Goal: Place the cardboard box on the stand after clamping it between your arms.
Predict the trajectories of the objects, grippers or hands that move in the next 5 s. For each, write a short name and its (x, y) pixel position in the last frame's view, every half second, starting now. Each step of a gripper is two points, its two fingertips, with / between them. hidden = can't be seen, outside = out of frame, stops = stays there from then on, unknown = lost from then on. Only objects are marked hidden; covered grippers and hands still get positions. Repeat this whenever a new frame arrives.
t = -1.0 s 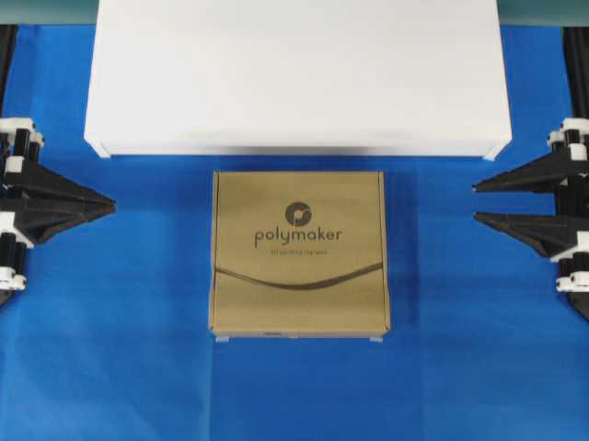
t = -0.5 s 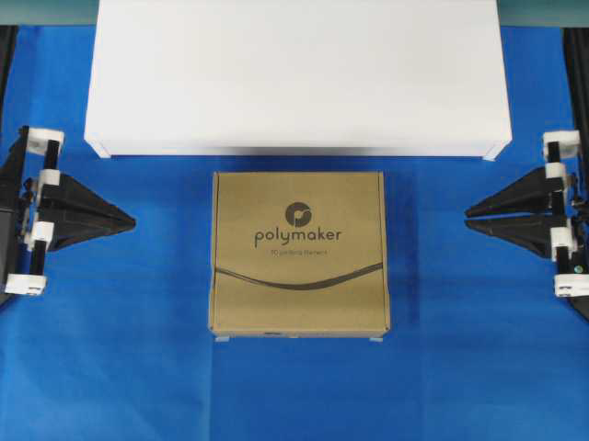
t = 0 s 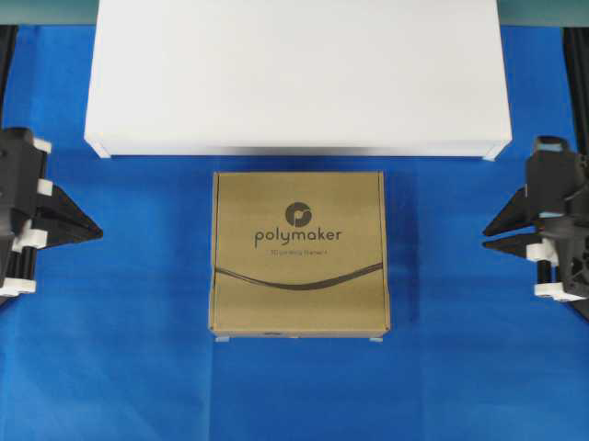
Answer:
brown Polymaker cardboard box: (299, 254) (299, 254) (299, 254) (298, 254) (297, 253) (301, 250) (297, 222) (293, 207) (293, 192) (293, 166) (293, 134)
robot's left gripper: (107, 226)/(106, 233) (122, 211)/(116, 270) (163, 221)/(158, 280) (208, 227)/(205, 283) (229, 229)/(226, 284) (240, 225)/(236, 280) (234, 191)/(231, 254) (224, 165)/(223, 231) (223, 149)/(224, 213) (224, 125)/(226, 186) (237, 115)/(237, 175)
robot's right gripper: (478, 242)/(478, 238) (469, 267)/(473, 211) (431, 270)/(438, 216) (386, 269)/(390, 216) (367, 267)/(371, 213) (370, 268)/(374, 214) (377, 248)/(383, 188) (372, 233)/(379, 172) (370, 220)/(378, 159) (366, 182)/(375, 122) (370, 165)/(378, 106)

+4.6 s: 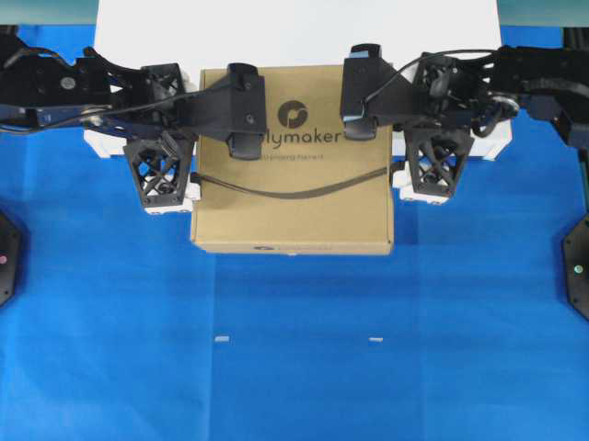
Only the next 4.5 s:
brown Polymaker cardboard box: (293, 161) (293, 129) (293, 97) (294, 65) (298, 60) (302, 55) (304, 56) (306, 57) (301, 60) (298, 62)
robot's left gripper: (225, 125)/(227, 186) (241, 109)/(240, 170) (242, 63)/(245, 124) (233, 42)/(239, 100) (239, 5)/(248, 64) outside/(257, 53) (240, 1)/(252, 58) (221, 3)/(236, 59) (185, 2)/(204, 58) (144, 30)/(165, 95)
robot's right gripper: (367, 178)/(376, 118) (372, 161)/(380, 102) (370, 125)/(380, 68) (358, 79)/(369, 22) (362, 67)/(373, 12) (368, 74)/(376, 23) (371, 69)/(379, 19) (387, 66)/(398, 18) (415, 75)/(432, 28) (430, 101)/(453, 48)

